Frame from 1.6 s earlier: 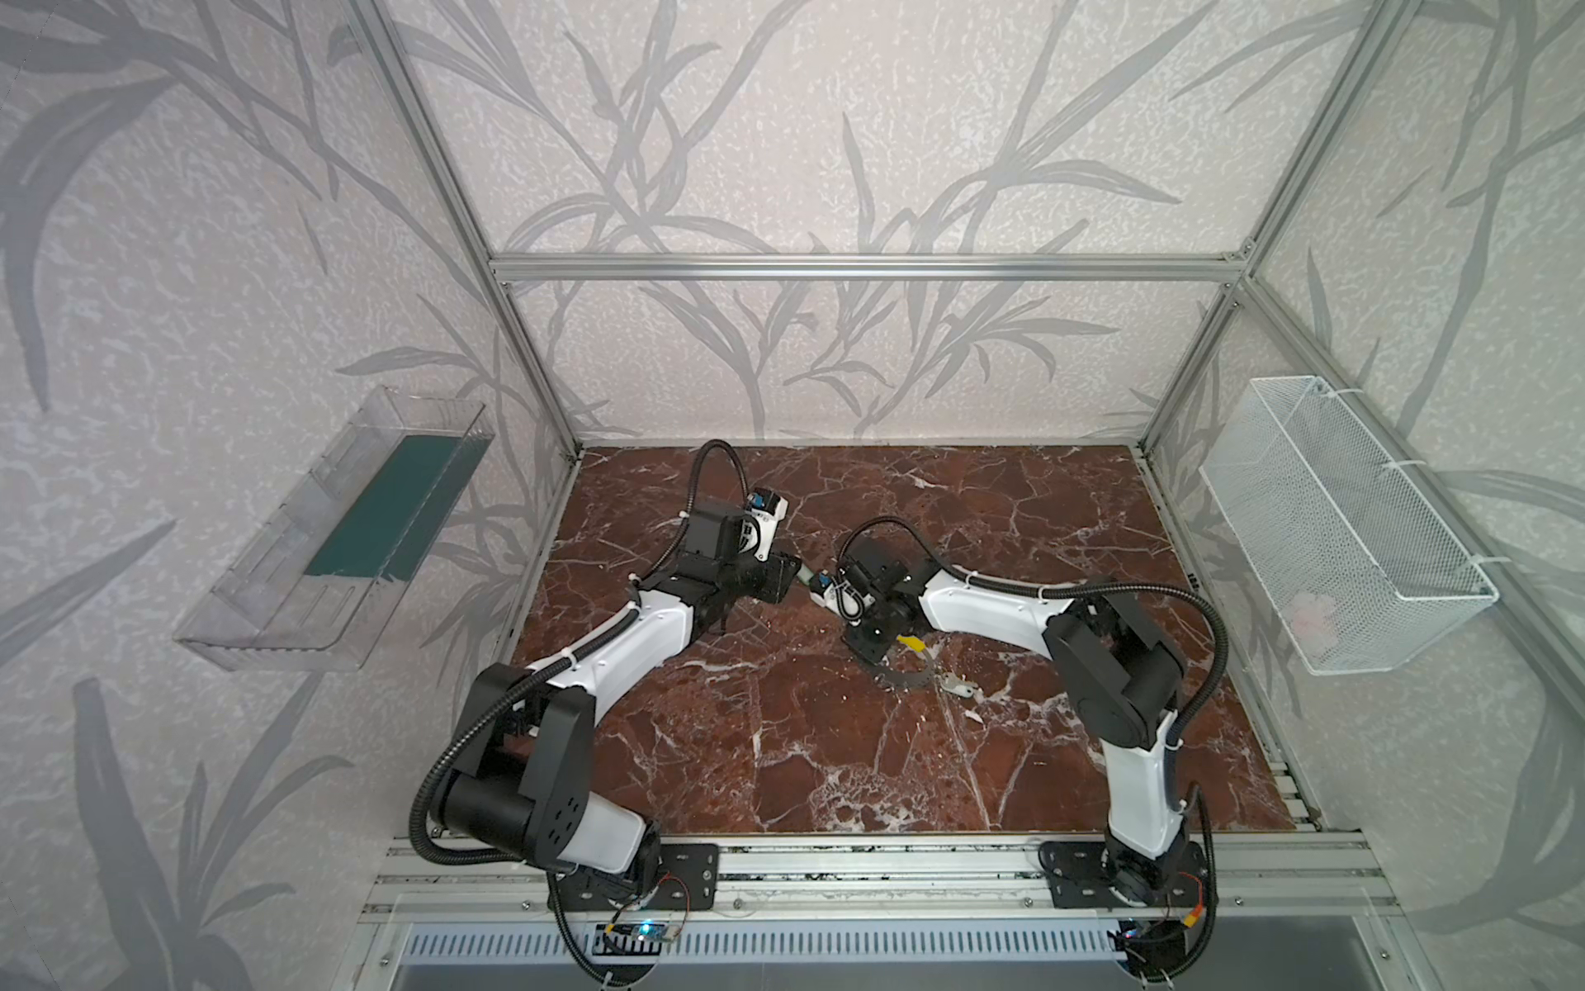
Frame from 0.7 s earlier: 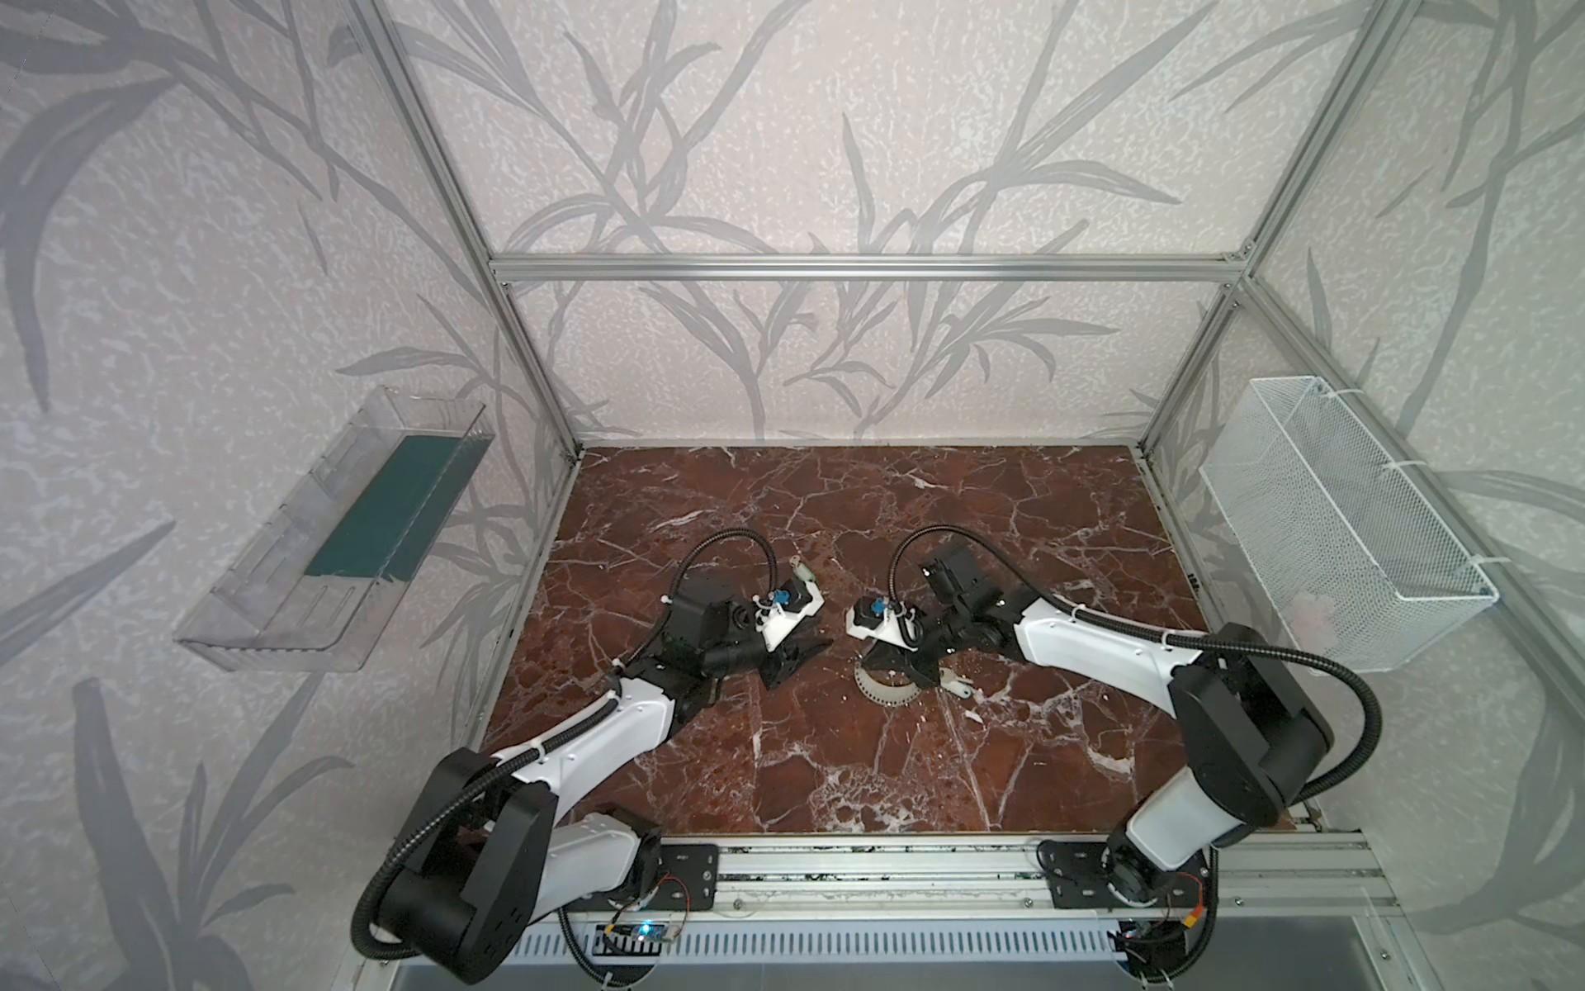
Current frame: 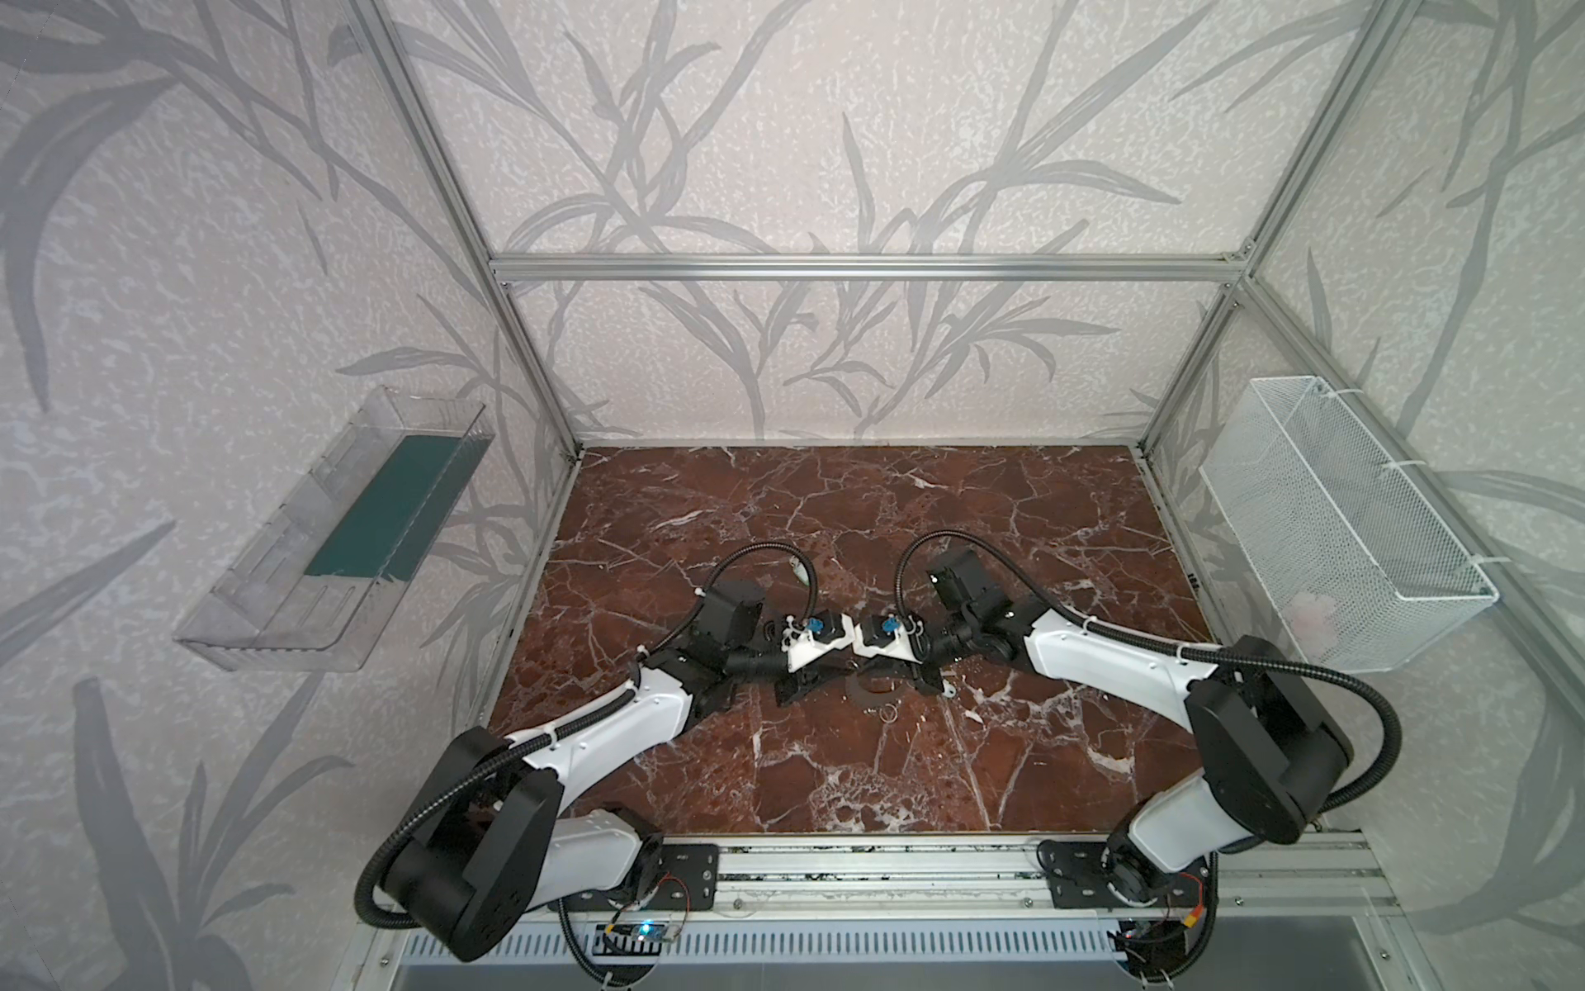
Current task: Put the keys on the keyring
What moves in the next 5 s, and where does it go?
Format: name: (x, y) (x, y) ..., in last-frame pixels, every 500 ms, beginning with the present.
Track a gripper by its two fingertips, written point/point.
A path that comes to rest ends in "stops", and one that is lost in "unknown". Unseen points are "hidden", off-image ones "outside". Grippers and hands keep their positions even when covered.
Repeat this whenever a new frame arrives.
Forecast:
flat metal keyring: (879, 684) (882, 687) (885, 683) (888, 660) (883, 649) (878, 635) (872, 621) (883, 614) (900, 613) (901, 627) (889, 617)
left gripper: (857, 666)/(854, 674) (860, 666)/(857, 674) (864, 662)/(862, 669) (875, 643)/(872, 651) (875, 637)/(873, 645) (869, 628)/(869, 634) (863, 618)/(865, 623) (874, 609)/(877, 615) (890, 609)/(892, 616) (894, 624)/(894, 632) (879, 616)/(880, 622)
right gripper: (874, 666)/(877, 674) (874, 668)/(877, 675) (877, 665)/(879, 673) (889, 649)/(889, 657) (886, 637)/(886, 644) (884, 624)/(884, 631) (882, 611)/(882, 619) (887, 607)/(887, 614) (904, 609)/(904, 617) stops

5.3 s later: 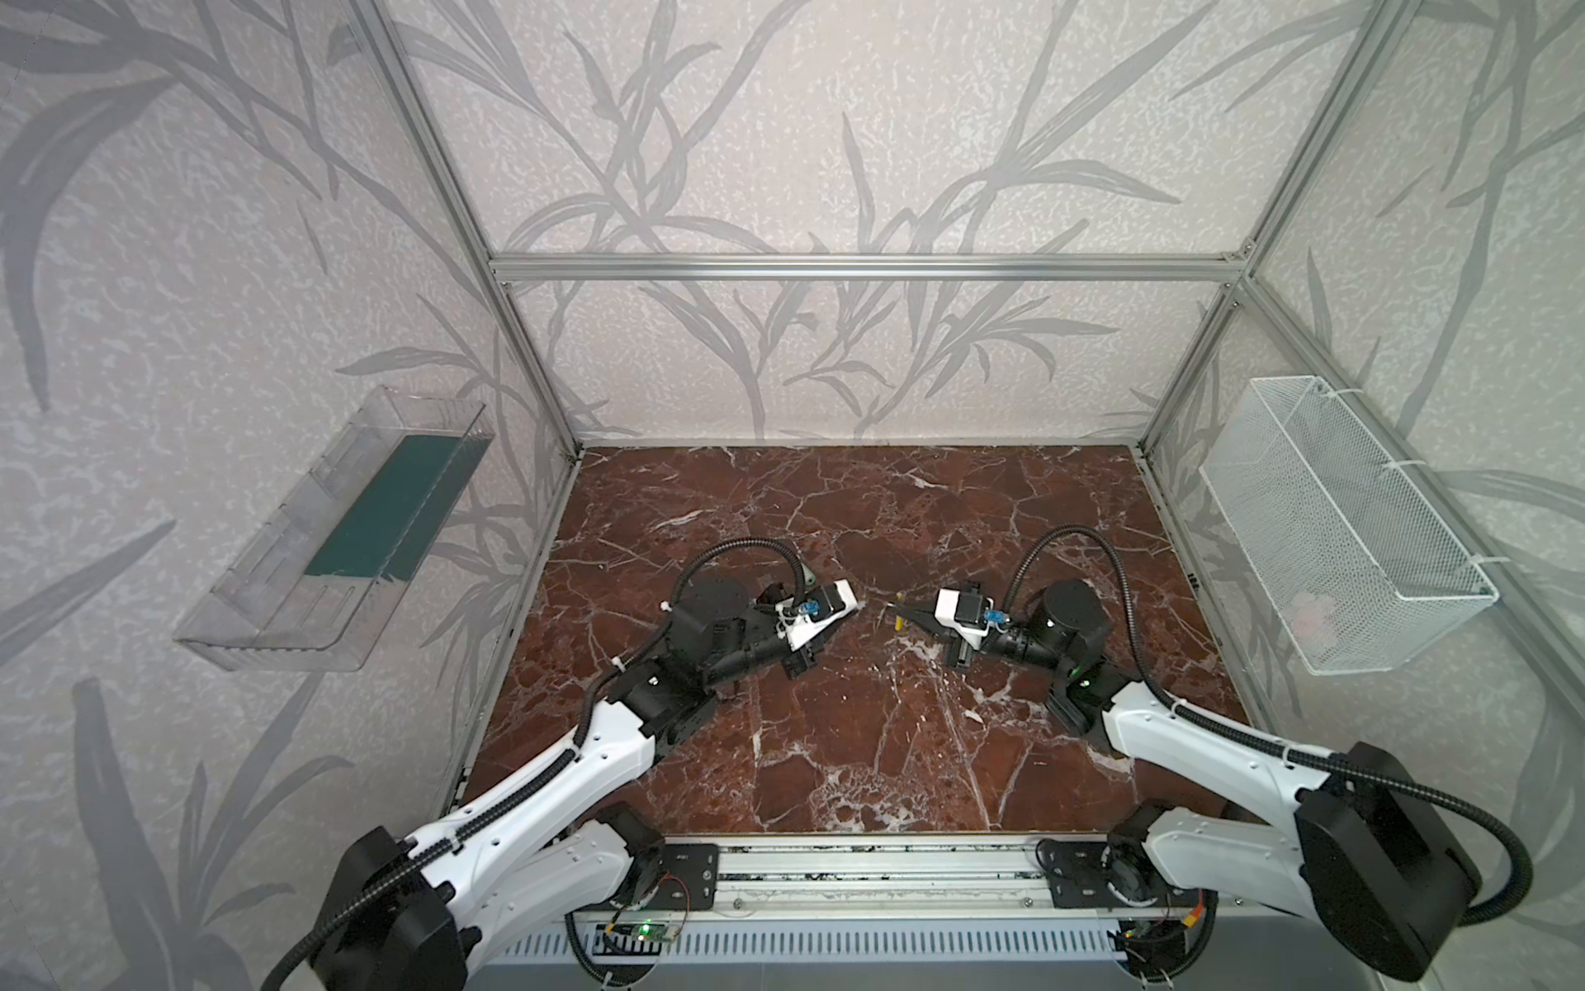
left gripper: (859, 605)/(862, 609) (873, 607)/(875, 612) (877, 606)/(880, 611) (879, 603)/(881, 607) (885, 602)/(888, 607) (895, 608)/(897, 616) (895, 612)/(897, 620) (889, 608)/(891, 615) stops

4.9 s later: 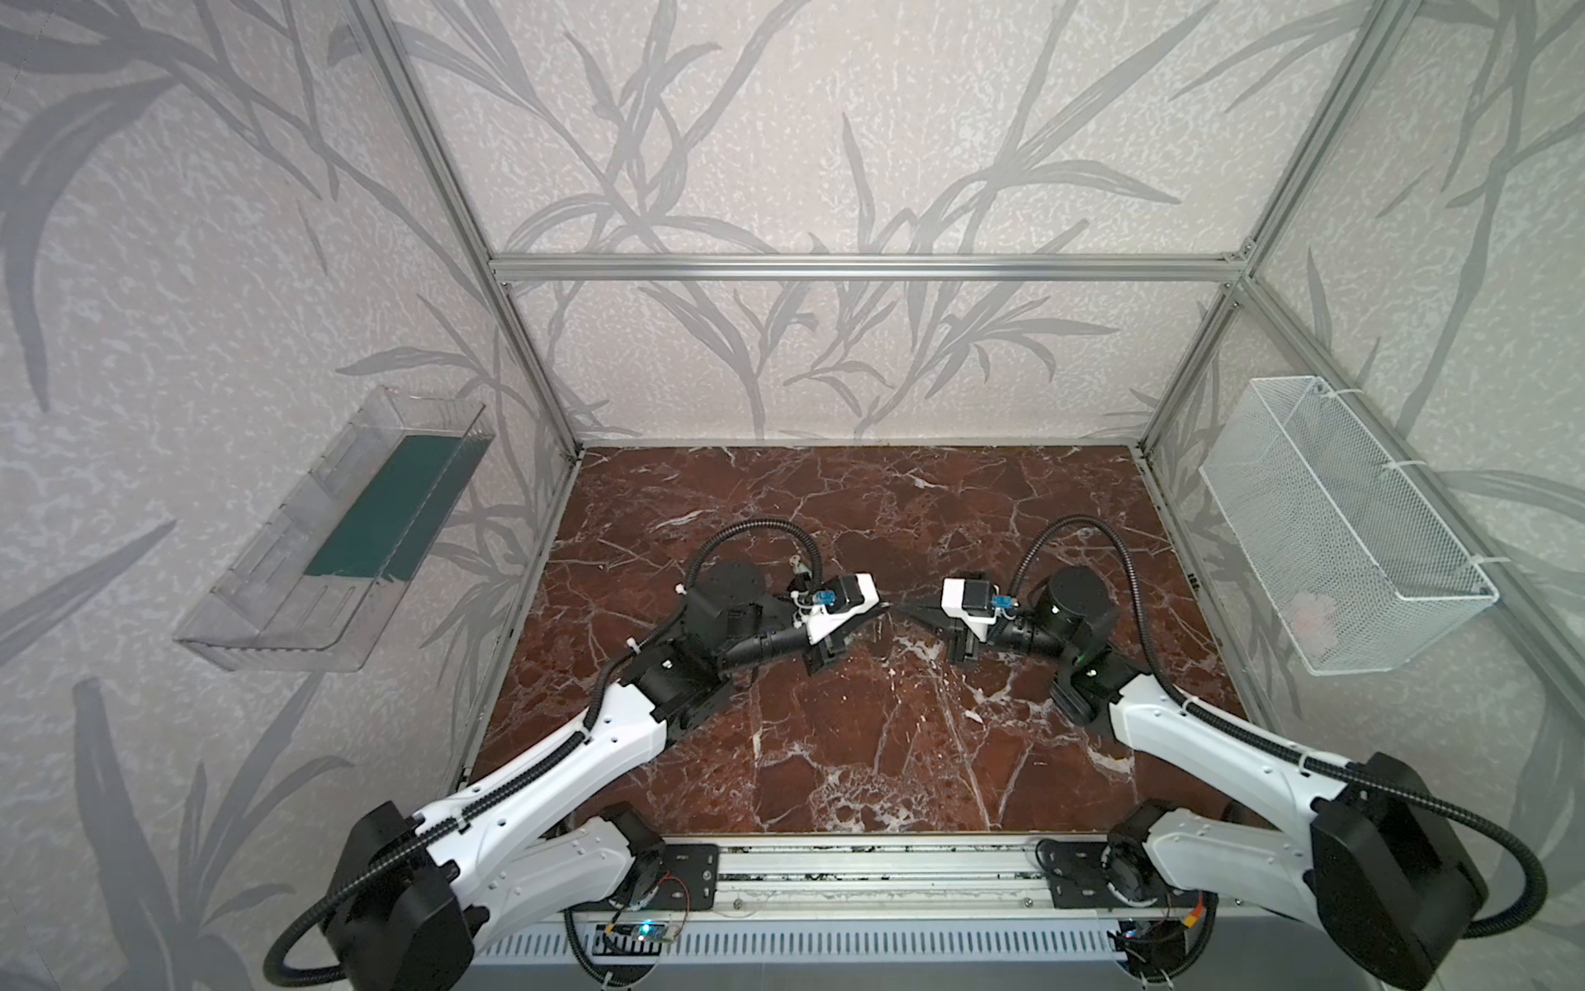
flat metal keyring: (889, 607) (889, 607) (887, 607) (826, 589) (752, 587) stops
key with yellow tag: (882, 619) (882, 619) (884, 617) (847, 592) hidden hidden hidden hidden hidden hidden hidden
left gripper: (882, 605)/(884, 609) (882, 605)/(884, 609) (882, 605)/(884, 609) (818, 591)/(821, 599) (743, 587)/(745, 594) stops
right gripper: (892, 605)/(892, 612) (892, 605)/(892, 612) (889, 605)/(889, 612) (857, 585)/(860, 604) (793, 570)/(808, 592) (774, 579)/(789, 596) (775, 567)/(792, 573) (792, 575)/(809, 576) stops

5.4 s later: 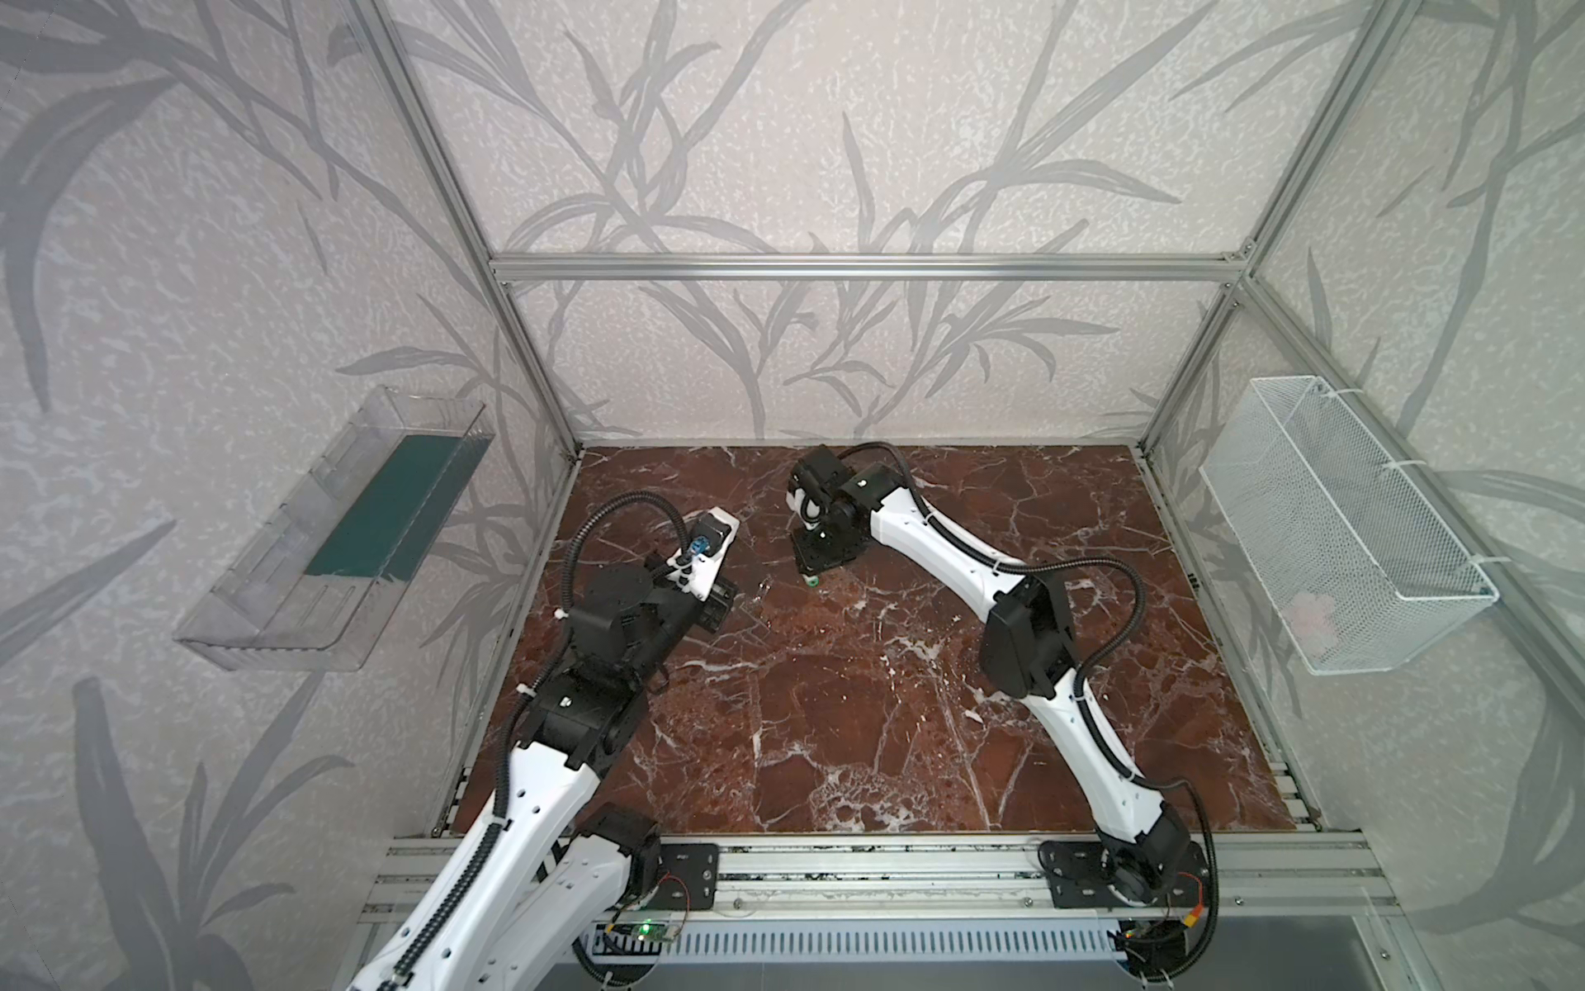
flat metal keyring: (741, 592) (744, 592) (745, 592) (752, 594) (759, 597) (763, 596) (768, 595) (774, 597) (781, 599) (804, 601) (850, 606)
key with green tag: (812, 580) (817, 583) (827, 595) (845, 613) (863, 631) (868, 636) (869, 637) hidden hidden hidden hidden
left gripper: (731, 592)/(733, 600) (734, 592)/(736, 600) (736, 592)/(738, 600) (742, 596)/(745, 603) (749, 599)/(752, 606) (753, 598)/(756, 606) (758, 598)/(760, 605) (765, 599)/(767, 607) (771, 601)/(774, 608) (794, 603)/(796, 611) (840, 607)/(842, 614)
right gripper: (802, 572)/(812, 572) (793, 578)/(814, 580) (795, 595)/(825, 595) (827, 605)/(847, 607) (858, 615)/(870, 619) (861, 623)/(871, 628) (865, 626)/(875, 632) (879, 626)/(889, 632) (893, 625)/(903, 632) (901, 620)/(909, 627) (898, 609)/(902, 616)

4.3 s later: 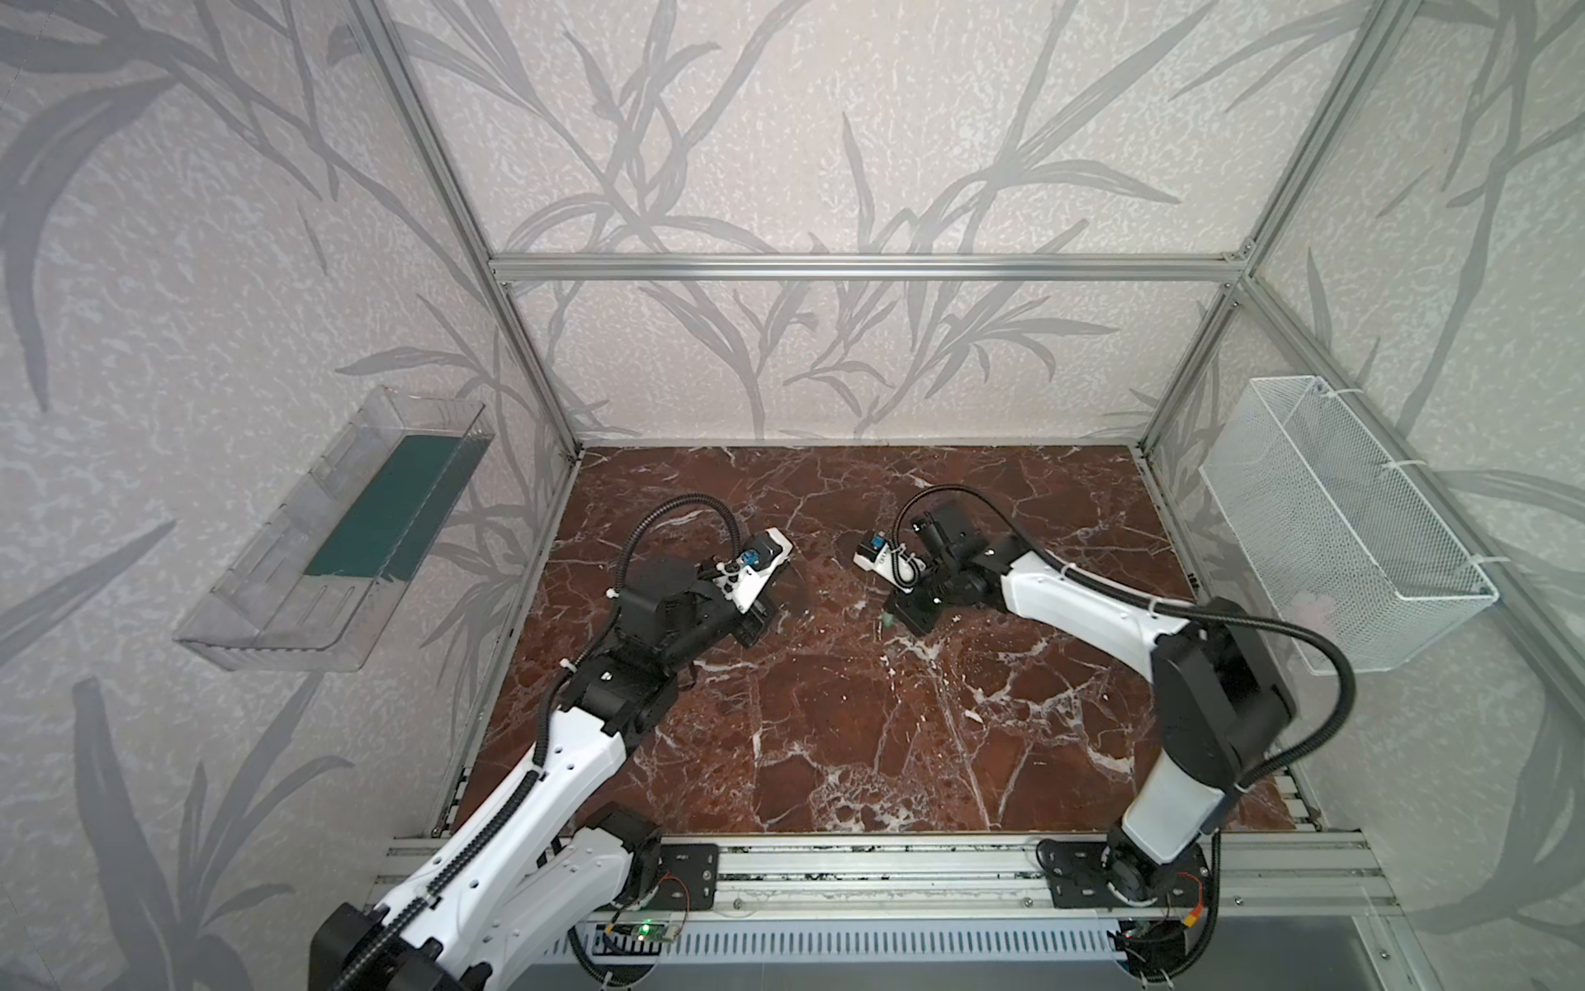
flat metal keyring: (785, 600) (831, 604) (877, 609) (893, 609) stops
left gripper: (775, 602)/(778, 609) (821, 605)/(824, 613) (867, 609)/(870, 616) (883, 609)/(885, 617) stops
right gripper: (901, 624)/(911, 632) (899, 613)/(905, 621) (897, 602)/(898, 609) (899, 596)/(899, 603) (905, 591)/(905, 598) (904, 596)/(904, 603) (900, 604)/(900, 611) (896, 612)/(896, 619) (912, 604)/(912, 612) (903, 599)/(904, 609) (900, 600)/(901, 610)

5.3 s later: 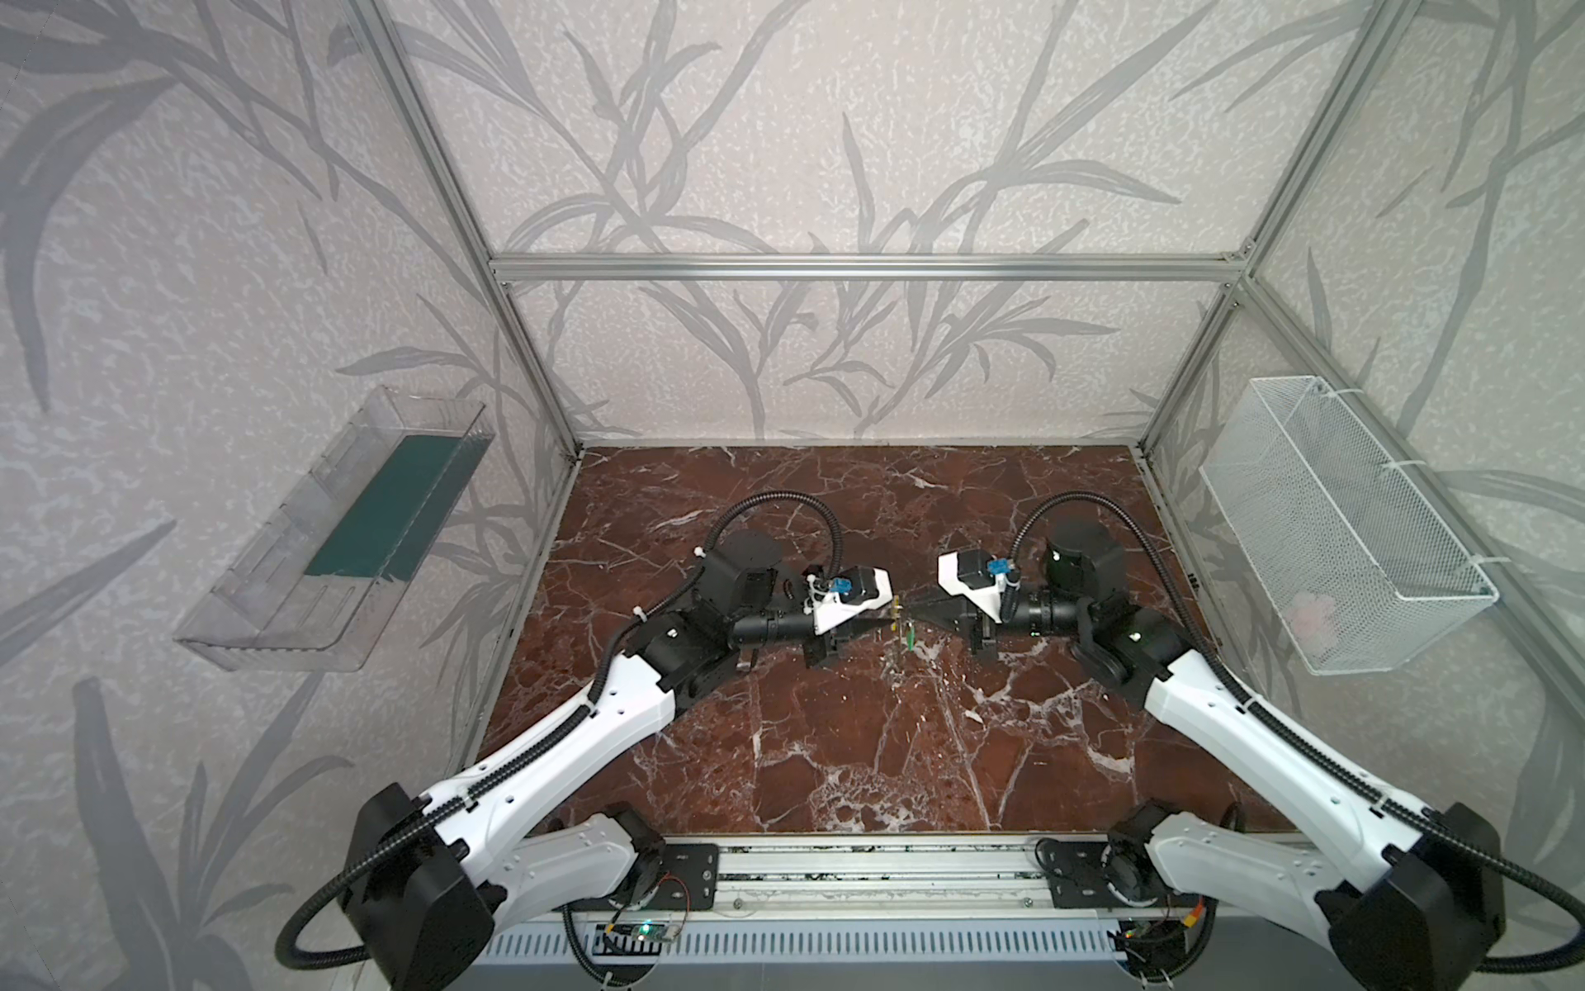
flat metal keyring: (899, 617) (906, 622) (911, 622) (914, 619) (916, 603) (918, 596) (917, 592) (915, 588) (920, 589) stops
key with green tag: (909, 634) hidden hidden (916, 639) (922, 607) (927, 599) (933, 601) (927, 603) (928, 608) (929, 618) (934, 624)
left gripper: (892, 614)/(894, 622) (896, 619)/(899, 627) (901, 619)/(904, 627) (904, 617)/(906, 624) (907, 599)/(910, 607) (912, 589)/(914, 597) stops
right gripper: (901, 605)/(901, 612) (904, 612)/(904, 619) (904, 614)/(904, 622) (906, 619)/(906, 627) (917, 607)/(917, 614) (921, 604)/(921, 611) (930, 600)/(930, 612) (947, 589)/(947, 606) (938, 583)/(938, 603) (928, 586)/(930, 598) (924, 582)/(926, 592)

